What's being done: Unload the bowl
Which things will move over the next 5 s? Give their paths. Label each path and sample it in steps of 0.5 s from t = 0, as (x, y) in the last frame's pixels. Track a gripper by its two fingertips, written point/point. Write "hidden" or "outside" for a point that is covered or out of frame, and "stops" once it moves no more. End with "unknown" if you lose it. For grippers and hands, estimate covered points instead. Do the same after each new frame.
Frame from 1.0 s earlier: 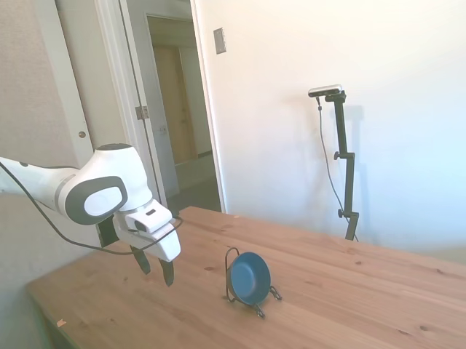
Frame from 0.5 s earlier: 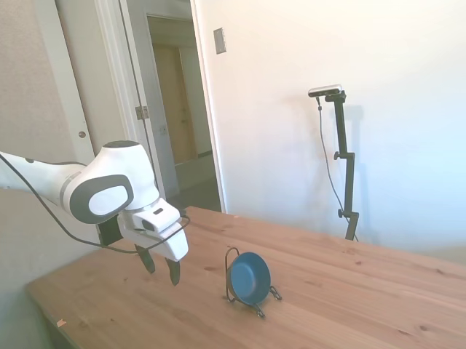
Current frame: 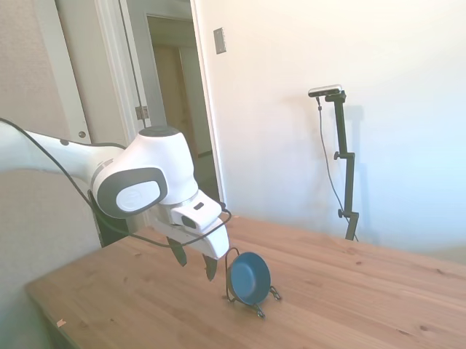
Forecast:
blue bowl: (249, 278) (249, 278) (249, 278) (249, 278) (249, 278) (249, 278) (249, 278) (249, 278) (258, 276) (226, 263) (193, 283)
gripper: (211, 277)/(186, 263) (239, 278)/(211, 265) (253, 274)/(222, 262) (255, 281)/(224, 270) (251, 281)/(220, 271) (241, 280)/(218, 274) (233, 280)/(223, 277) (228, 277)/(227, 277) (234, 277)/(234, 277) (204, 258)/(204, 258) (161, 276)/(161, 276)

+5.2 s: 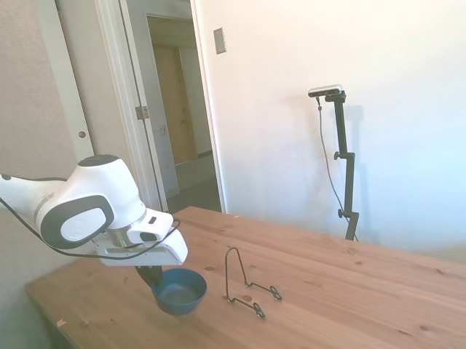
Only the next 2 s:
blue bowl: (179, 292) (188, 297) (196, 296) stops
gripper: (159, 288)/(159, 288) (182, 297)/(182, 297) (183, 298)/(182, 298) (188, 295)/(177, 294) (186, 271)/(169, 267)

